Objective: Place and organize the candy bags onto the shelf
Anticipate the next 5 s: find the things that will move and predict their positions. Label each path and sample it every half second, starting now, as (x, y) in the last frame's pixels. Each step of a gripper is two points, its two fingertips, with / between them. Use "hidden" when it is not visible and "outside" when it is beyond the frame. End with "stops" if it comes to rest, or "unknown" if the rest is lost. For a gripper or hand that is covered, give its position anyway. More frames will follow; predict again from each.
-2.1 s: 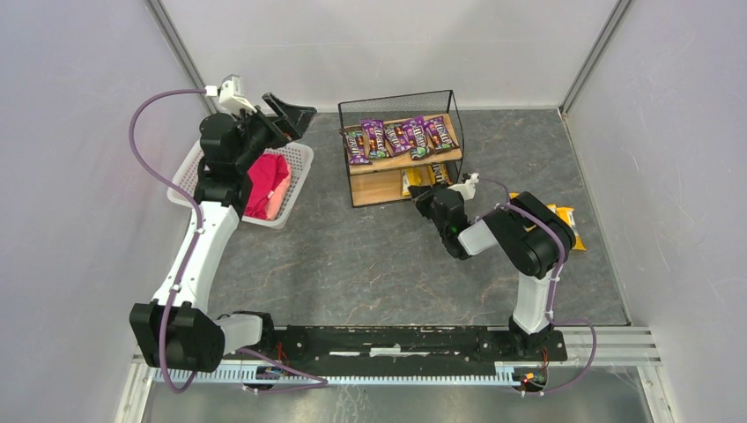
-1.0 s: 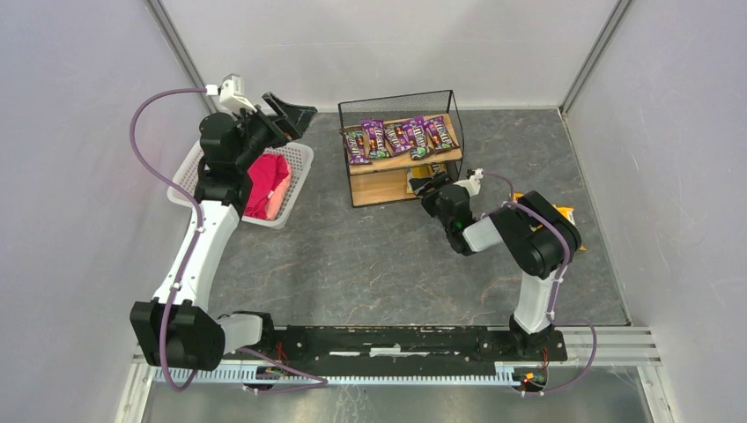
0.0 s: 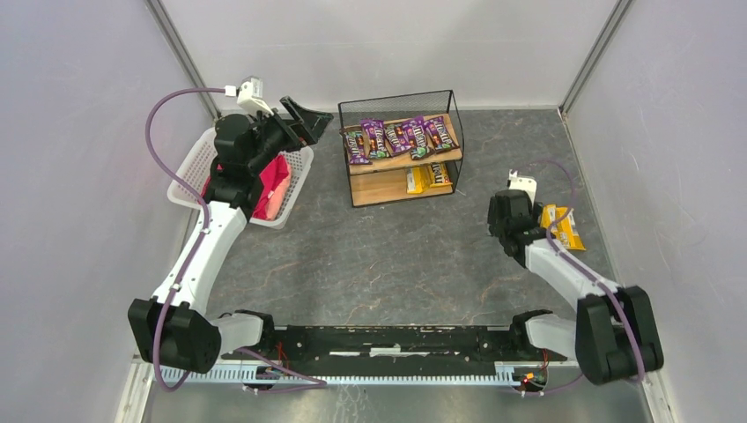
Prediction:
yellow candy bag with logo: hidden (523, 214) (521, 214) (506, 217) (458, 228) (411, 238) (409, 238) (409, 238) (406, 230) (395, 198) (397, 187)
robot's right gripper: (498, 225)/(524, 228) (514, 228)/(529, 229) (519, 229)/(523, 230) (485, 232)/(485, 232) (413, 263)/(414, 262) (415, 253)/(427, 250) (423, 250)/(436, 248) (415, 250)/(421, 249) (418, 244)/(421, 244) (401, 204)/(403, 203) (399, 194)/(413, 194)

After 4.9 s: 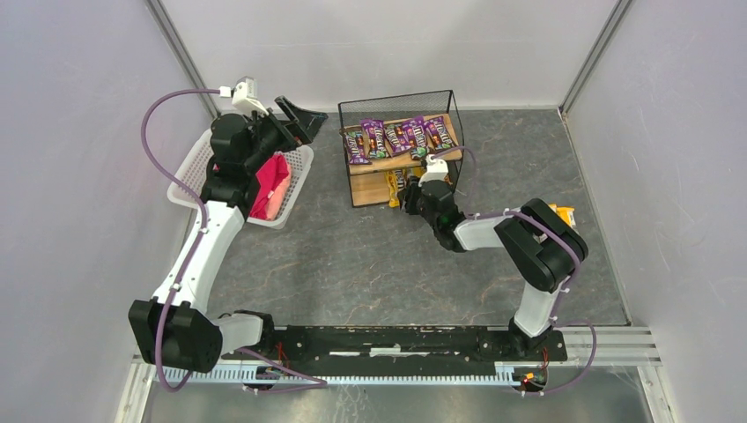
yellow candy bag: (546, 228) (546, 228) (546, 228) (546, 228) (546, 228) (546, 228) (546, 228) (545, 228) (515, 229) (477, 235) (442, 243)
robot's right gripper: (399, 192)/(409, 192) (401, 208)/(416, 212) (396, 204)/(406, 209) (395, 190)/(400, 193) (392, 182)/(399, 186) (438, 207)/(456, 209) (533, 209)/(561, 226) (539, 208)/(561, 225) (504, 221)/(521, 230) (461, 233)/(472, 232) (415, 260)/(431, 246)

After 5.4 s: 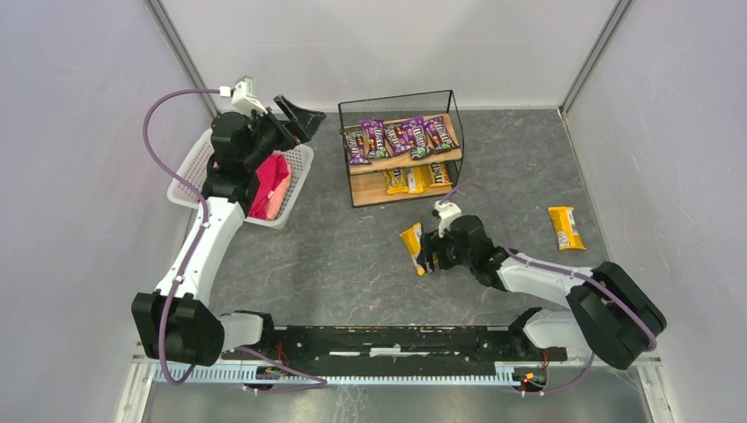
yellow candy bag: (414, 249) (416, 249) (416, 248) (398, 227) (378, 198) (375, 180) stops
robot's right gripper: (417, 260)/(437, 251) (423, 261)/(436, 259) (425, 259)/(427, 259) (407, 247)/(408, 247) (378, 201)/(379, 201) (376, 186)/(377, 185) (379, 186)/(381, 186) (379, 186)/(387, 185) (385, 189)/(403, 187) (465, 215)/(494, 213) (557, 194)/(587, 211)

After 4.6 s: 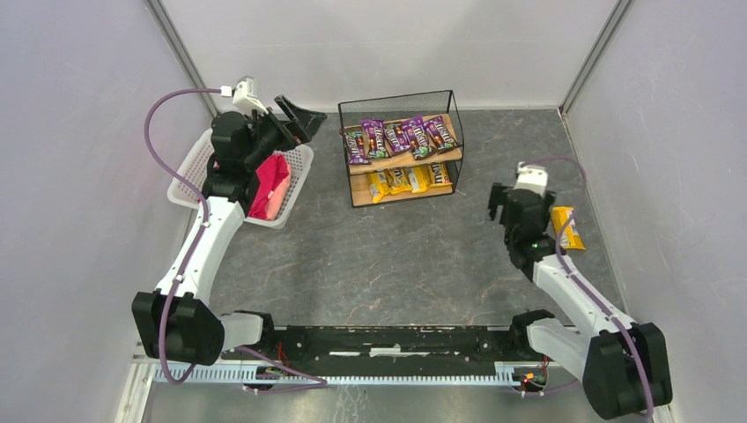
yellow candy bag: (567, 228) (566, 228) (564, 228) (550, 229) (534, 230) (504, 237) (418, 255) (412, 258) stops
robot's right gripper: (498, 202)/(531, 207) (560, 202)/(587, 221) (566, 198)/(590, 220) (551, 212)/(573, 235) (514, 220)/(536, 234) (494, 231)/(512, 235) (416, 267)/(430, 256) (402, 273)/(425, 255) (420, 274)/(440, 273) (419, 275)/(430, 273) (422, 268)/(422, 268)

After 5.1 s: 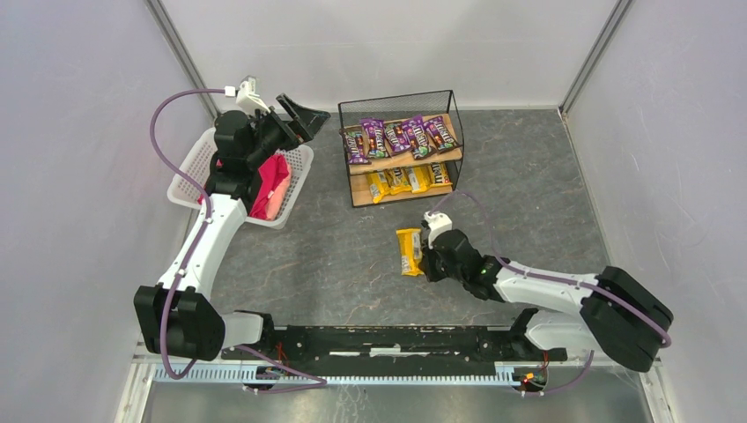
yellow candy bag: (410, 251) (404, 240) (404, 238) (403, 237) (397, 230) (389, 220) (392, 223) (389, 214) (379, 195) (370, 181) (365, 185)
robot's right gripper: (419, 265)/(419, 265) (414, 247)/(423, 242) (409, 262)/(425, 266) (405, 255)/(410, 263) (406, 243)/(410, 252) (401, 230)/(405, 238) (405, 232)/(405, 232) (402, 227)/(402, 227) (387, 196)/(387, 196) (378, 187)/(378, 187) (372, 192)/(373, 192)

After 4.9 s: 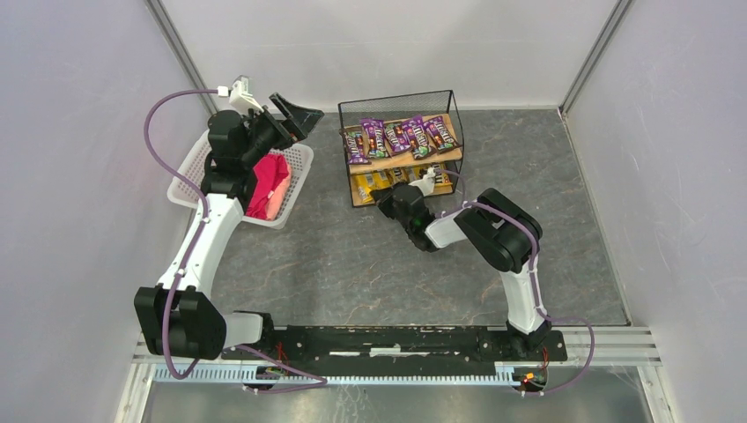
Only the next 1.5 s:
robot's right gripper: (373, 192)/(373, 192) (364, 191)/(374, 198) (394, 213)/(416, 218) (444, 199)/(478, 187)

